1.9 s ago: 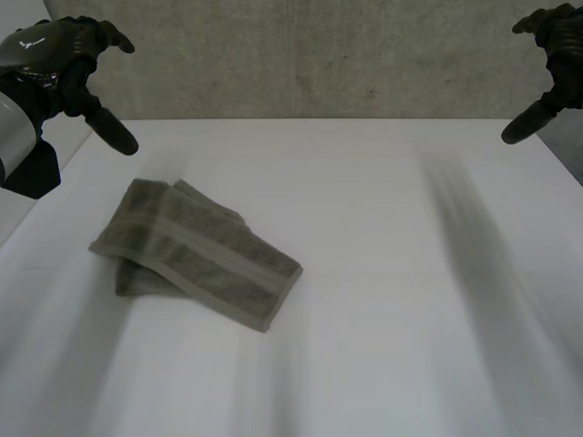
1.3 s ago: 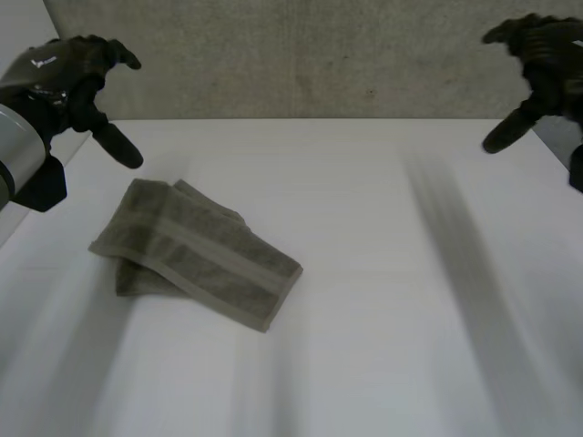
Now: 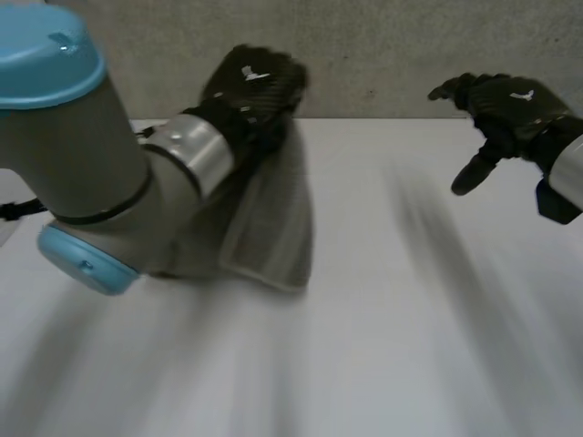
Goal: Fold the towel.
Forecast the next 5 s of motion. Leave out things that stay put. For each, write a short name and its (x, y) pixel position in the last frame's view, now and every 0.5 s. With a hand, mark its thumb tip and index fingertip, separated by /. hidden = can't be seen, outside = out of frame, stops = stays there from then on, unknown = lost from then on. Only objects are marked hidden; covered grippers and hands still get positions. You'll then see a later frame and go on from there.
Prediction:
grey-green towel: (244, 211) (282, 273) (281, 273) (279, 272) (290, 269) (292, 276) (302, 99) (297, 130) (286, 223) (284, 246) (291, 251)
left robot hand: (279, 138)/(295, 105) (395, 270)/(431, 198) (282, 245)/(312, 182) (206, 230)/(228, 185) (181, 231)/(197, 206) (156, 250)/(173, 226) outside outside (169, 272)/(207, 217) (161, 296)/(194, 244) (138, 302)/(166, 253)
right robot hand: (456, 190)/(430, 96) (480, 168)/(457, 68) (400, 243)/(371, 151) (345, 286)/(320, 221) (374, 263)/(361, 235) (415, 257)/(389, 232) outside outside (445, 258)/(429, 238) (453, 284)/(423, 213) (437, 295)/(412, 202)

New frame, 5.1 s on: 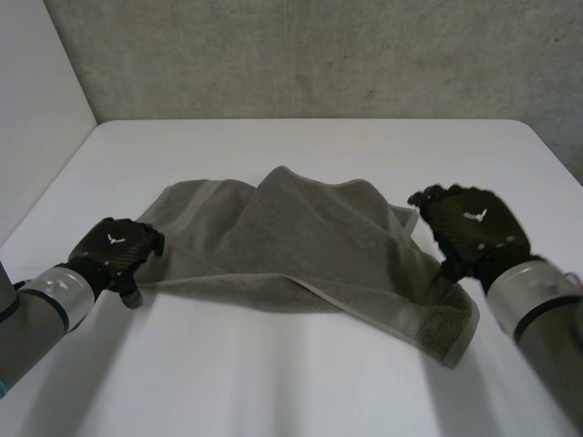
right robot hand: (433, 296)/(410, 201) (414, 343)/(391, 252) (419, 337)/(401, 257) (428, 348)/(404, 277) (445, 362)/(414, 292) (443, 381)/(410, 319) (440, 372)/(411, 325) (444, 361)/(411, 312) (453, 353)/(411, 290) (476, 394)/(423, 326) (460, 388)/(415, 338)

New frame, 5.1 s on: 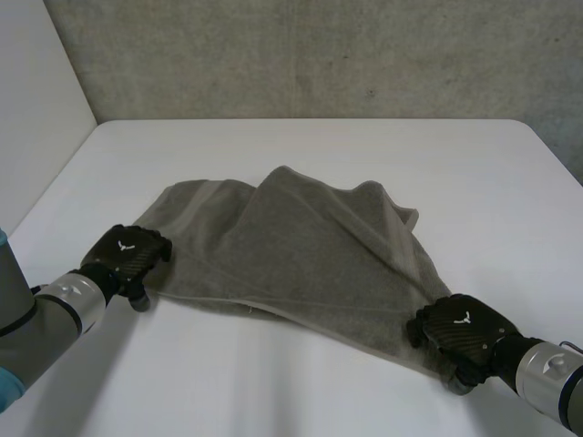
right robot hand: (456, 387)/(414, 341) (458, 351)/(430, 324) (488, 349)/(432, 292) (486, 370)/(428, 325) (481, 376)/(427, 336) (479, 381)/(427, 342) (477, 385)/(428, 349) (463, 365)/(431, 344) (485, 378)/(429, 337) (489, 379)/(434, 341) (483, 364)/(438, 333)

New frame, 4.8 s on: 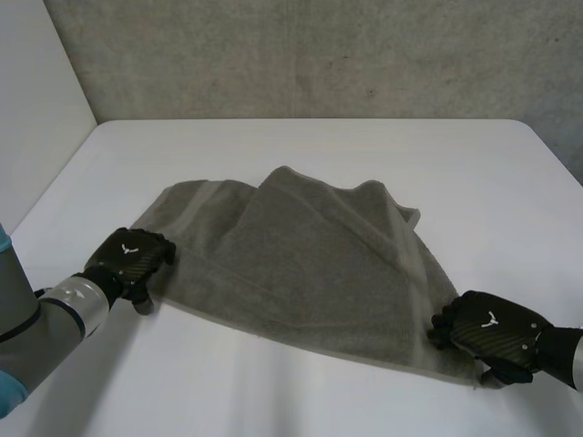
right robot hand: (486, 381)/(435, 343) (478, 340)/(442, 319) (482, 338)/(436, 309) (490, 372)/(422, 322) (477, 369)/(425, 333) (464, 365)/(428, 345) (467, 327)/(438, 316) (475, 351)/(431, 322) (488, 374)/(439, 343) (482, 357)/(441, 335) (476, 341)/(443, 327)

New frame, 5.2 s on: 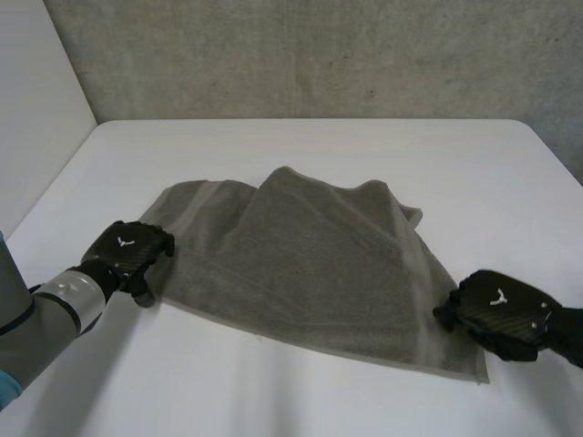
grey-green towel: (302, 268) (302, 268) (302, 268) (302, 268) (302, 268) (300, 266) (295, 263) (290, 252) (291, 245) stops
left robot hand: (147, 302)/(169, 254) (147, 302)/(169, 254) (147, 301)/(169, 253) (147, 301)/(169, 253) (146, 301)/(169, 253) (146, 298)/(169, 250) (147, 295)/(170, 246) (148, 292)/(171, 243) (148, 292)/(171, 244) (146, 290)/(170, 241) (143, 288)/(167, 238)
right robot hand: (474, 334)/(444, 324) (491, 324)/(451, 299) (511, 339)/(461, 304) (506, 345)/(458, 311) (493, 350)/(450, 320) (472, 338)/(435, 314) (449, 312)/(422, 297) (457, 276)/(431, 249) (460, 271)/(430, 221) (443, 263)/(416, 212) (448, 256)/(427, 218)

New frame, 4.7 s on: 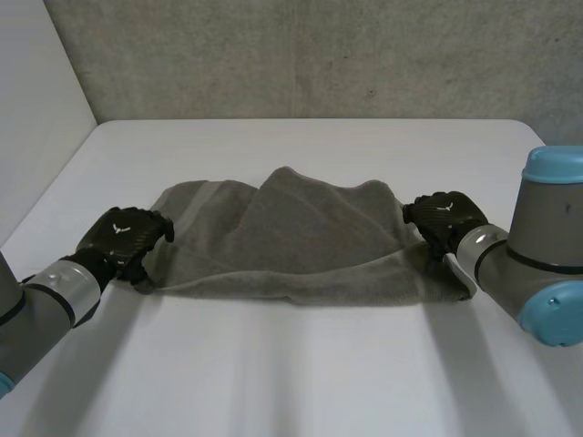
grey-green towel: (291, 245) (295, 243) (298, 241) (300, 238) (302, 236) (306, 230) (295, 206) (291, 171) (291, 169) (286, 202) (287, 232)
left robot hand: (146, 289)/(169, 239) (141, 288)/(165, 237) (142, 285)/(163, 244) (143, 283)/(161, 252) (144, 280)/(159, 259) (129, 226)/(141, 209) (116, 157)/(127, 144) (138, 137)/(146, 123) (102, 147)/(109, 134) (92, 160)/(101, 148) (135, 187)/(143, 177)
right robot hand: (432, 269)/(406, 220) (458, 248)/(440, 217) (466, 246)/(449, 215) (475, 244)/(458, 213) (483, 242)/(467, 211) (499, 225)/(479, 199) (497, 164)/(472, 141) (457, 115)/(436, 89) (479, 154)/(459, 125) (487, 171)/(468, 144) (457, 206)/(439, 184)

